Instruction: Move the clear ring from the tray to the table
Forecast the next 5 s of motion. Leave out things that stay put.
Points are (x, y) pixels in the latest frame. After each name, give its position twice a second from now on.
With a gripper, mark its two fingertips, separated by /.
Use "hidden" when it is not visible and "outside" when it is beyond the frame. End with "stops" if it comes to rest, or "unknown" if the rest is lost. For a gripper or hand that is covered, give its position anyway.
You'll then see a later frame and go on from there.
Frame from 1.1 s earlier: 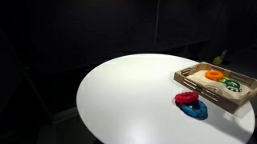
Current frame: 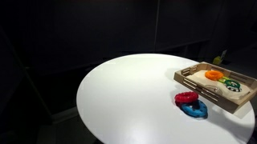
gripper: (255, 28)/(253, 33) (246, 31)/(240, 35) (239, 49)/(232, 53) (235, 52)/(227, 56) (236, 57)/(229, 62) (235, 72)/(227, 76) (231, 80)/(223, 86) (228, 83)/(220, 88) (228, 83)/(220, 88) (227, 84)/(219, 89) (221, 84)/(214, 90)

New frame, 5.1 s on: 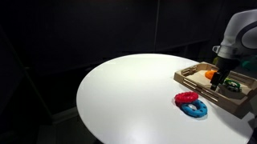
clear ring: (213, 90) (210, 89) (208, 86) (208, 83) (206, 80) (200, 86) (196, 93) (195, 97) stops
red ring: (187, 97) (187, 97) (187, 97) (187, 97) (187, 97) (186, 97) (185, 97) (183, 98) (182, 100) stops
gripper: (220, 84)/(213, 90) (215, 86)/(210, 90) (211, 86)/(209, 87) (211, 82)/(209, 84) (208, 78)/(206, 80) (201, 82)/(200, 84) (196, 91)/(195, 93) (196, 91)/(194, 97) (197, 88)/(194, 96) (197, 84)/(194, 91) (206, 75)/(202, 82)

